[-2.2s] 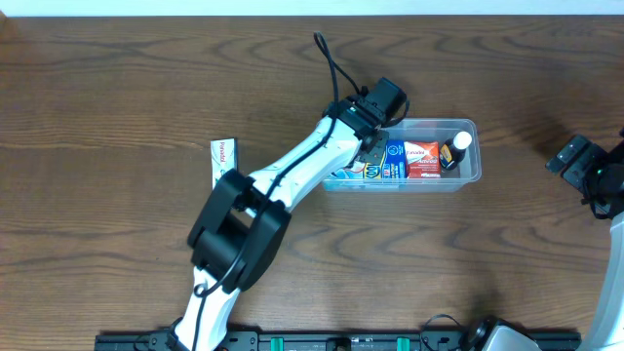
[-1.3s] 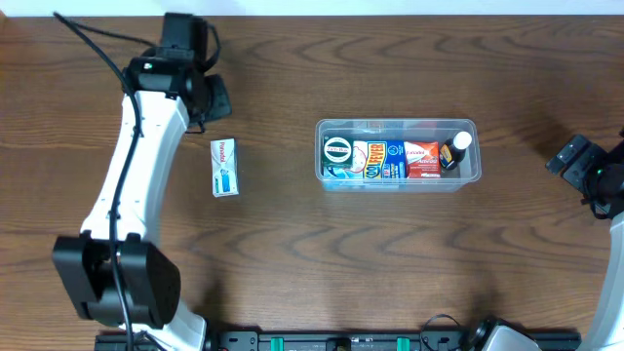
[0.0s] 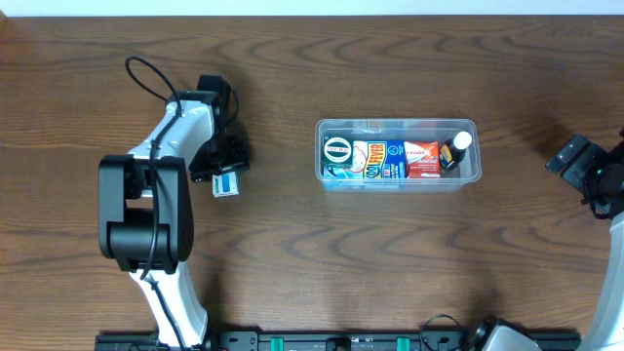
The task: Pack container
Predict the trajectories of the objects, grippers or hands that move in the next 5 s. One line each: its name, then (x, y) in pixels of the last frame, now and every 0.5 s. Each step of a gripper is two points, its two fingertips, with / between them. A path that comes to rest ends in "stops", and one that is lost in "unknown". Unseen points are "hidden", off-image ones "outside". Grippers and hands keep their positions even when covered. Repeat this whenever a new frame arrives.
white and blue Panadol box: (224, 168) (224, 168) (223, 168) hidden hidden hidden hidden hidden (396, 153) stops
robot's left gripper: (208, 178)/(239, 172) (212, 176)/(237, 171) (215, 170)/(231, 168) (241, 108)/(262, 111) (387, 119)/(402, 137) (411, 155)/(418, 175) (407, 144)/(410, 165) (397, 130)/(400, 147) (392, 128)/(398, 161) (392, 131)/(397, 157) (397, 128)/(407, 139)

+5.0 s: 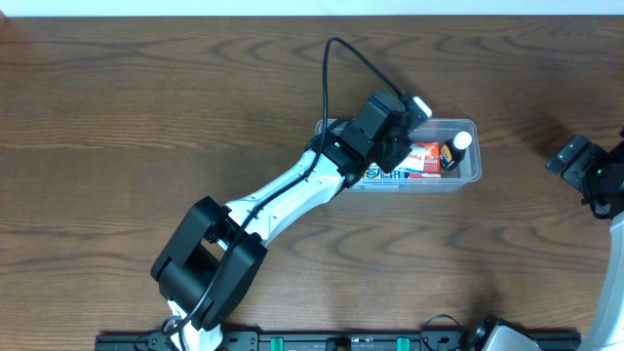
robot's left gripper: (397, 128)/(407, 139) (387, 146)/(399, 153) (367, 118)/(381, 123) (218, 67)/(269, 64) (206, 76)/(253, 69) stops
robot's right gripper: (561, 157)/(607, 193) (561, 157)/(607, 193) (561, 157)/(607, 193) (561, 157)/(607, 193) (561, 157)/(607, 193) (561, 157)/(607, 193) (561, 157)/(607, 193) (563, 157)/(612, 194) (537, 191)/(604, 216) (516, 200)/(575, 219) (481, 184)/(532, 193)

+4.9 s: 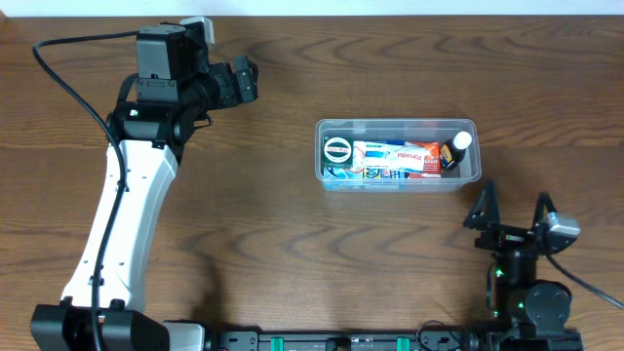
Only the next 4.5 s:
robot's left gripper: (207, 77)/(254, 70) (207, 77)/(254, 70) (207, 77)/(254, 70) (207, 77)/(254, 70) (204, 98)/(251, 92) (202, 192)/(247, 190) (195, 211)/(240, 209) (176, 197)/(228, 202) (166, 196)/(219, 199) (166, 196)/(219, 199)
robot's right gripper: (488, 182)/(539, 192) (469, 191)/(518, 199) stops

